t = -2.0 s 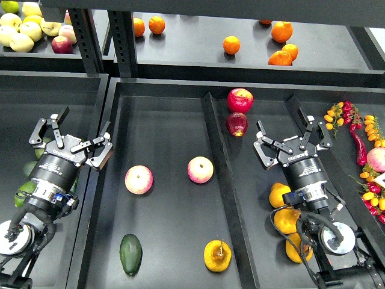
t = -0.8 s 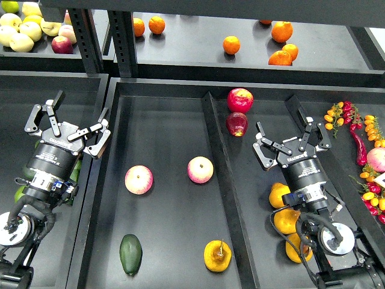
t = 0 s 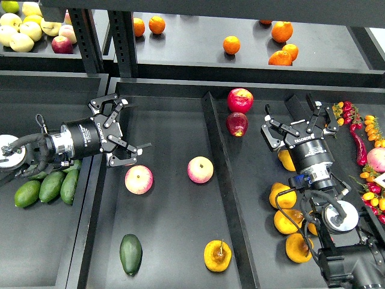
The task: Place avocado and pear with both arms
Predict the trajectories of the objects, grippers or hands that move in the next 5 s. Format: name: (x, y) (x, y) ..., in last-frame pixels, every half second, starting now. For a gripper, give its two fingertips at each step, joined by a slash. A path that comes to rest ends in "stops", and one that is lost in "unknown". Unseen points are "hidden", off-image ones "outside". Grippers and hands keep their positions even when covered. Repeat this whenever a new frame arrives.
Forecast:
dark green avocado: (131, 255) (131, 255) (131, 255) (131, 255) (131, 255) (131, 255) (131, 255) (131, 255) (137, 242) (139, 229) (61, 203)
robot's left gripper: (137, 103)/(151, 138) (169, 174)/(153, 208) (157, 238)/(127, 255) (151, 242)/(120, 255) (148, 241)/(117, 253) (144, 244)/(113, 257) (143, 249)/(112, 262) (142, 253)/(121, 262) (144, 240)/(132, 246) (140, 210)/(128, 217) (65, 188)/(52, 198)
robot's right gripper: (304, 102)/(268, 112) (309, 103)/(272, 112) (320, 103)/(283, 110) (321, 102)/(284, 108) stops

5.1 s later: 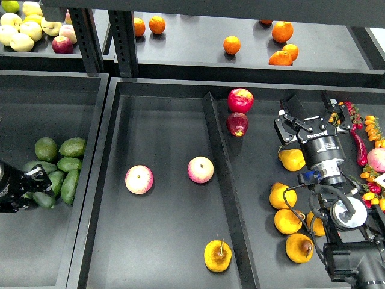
dark green avocado: (38, 196) (33, 209) (35, 213) (39, 214) (53, 220) (55, 223) (58, 221) (62, 219) stops
robot's left gripper: (52, 190)/(39, 201) (28, 206)/(11, 219) (37, 200)/(13, 220) (41, 197)/(13, 221) (47, 200)/(20, 224) (60, 201)/(34, 226) (75, 200)/(51, 225) (81, 200)/(58, 224) (85, 200)/(62, 225) (88, 200)/(65, 225) (89, 201)/(66, 226)
robot's right gripper: (321, 99)/(284, 106) (322, 98)/(284, 105) (323, 97)/(285, 105) (306, 100)/(270, 111) (268, 107)/(244, 135) (229, 155)/(228, 192) (237, 202)/(252, 232) (230, 210)/(251, 235) (217, 219)/(239, 242) (213, 227)/(236, 250) (211, 230)/(235, 251)

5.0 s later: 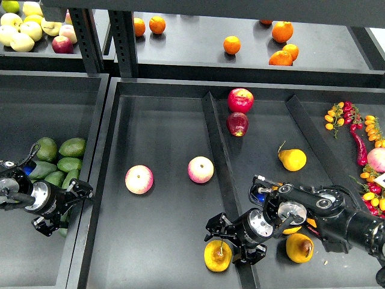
dark green avocado: (62, 219) (62, 219) (65, 217) (65, 217) (66, 216) (66, 216) (67, 216) stops
yellow pear: (218, 256) (218, 256) (221, 257) (219, 242) (211, 219) (231, 199) (256, 207) (263, 220) (271, 232) (274, 235) (276, 231)
robot's left gripper: (89, 201)/(66, 226) (90, 201)/(67, 226) (92, 199)/(69, 224) (95, 200)/(73, 225) (95, 200)/(73, 225) (95, 200)/(73, 225) (97, 198)/(75, 223) stops
robot's right gripper: (211, 230)/(234, 251) (210, 242)/(228, 256) (225, 251)/(229, 254) (224, 239)/(225, 240) (215, 217)/(215, 217) (247, 190)/(247, 190) (271, 210)/(271, 211) (271, 222)/(272, 223) (274, 227)/(276, 229) (278, 225)/(286, 235) (272, 208)/(292, 233)

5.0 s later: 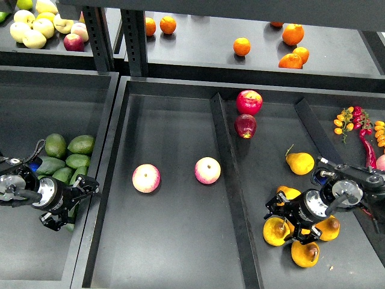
dark green avocado: (69, 214) (69, 214) (63, 217) stops
robot's left gripper: (98, 197)/(76, 221) (98, 189)/(77, 214) (110, 142)/(100, 172) (118, 113)/(121, 147) (120, 88)/(135, 121) (127, 61)/(151, 93) (100, 54)/(131, 83) (81, 53)/(118, 77) (95, 84)/(130, 108) (97, 92)/(132, 116) (94, 101)/(129, 125)
robot's right gripper: (272, 208)/(292, 233) (264, 188)/(283, 214) (275, 137)/(282, 167) (293, 124)/(288, 155) (298, 103)/(282, 132) (275, 87)/(251, 111) (303, 64)/(268, 75) (337, 63)/(297, 66) (279, 95)/(242, 109) (275, 117)/(241, 134) (276, 124)/(242, 141)

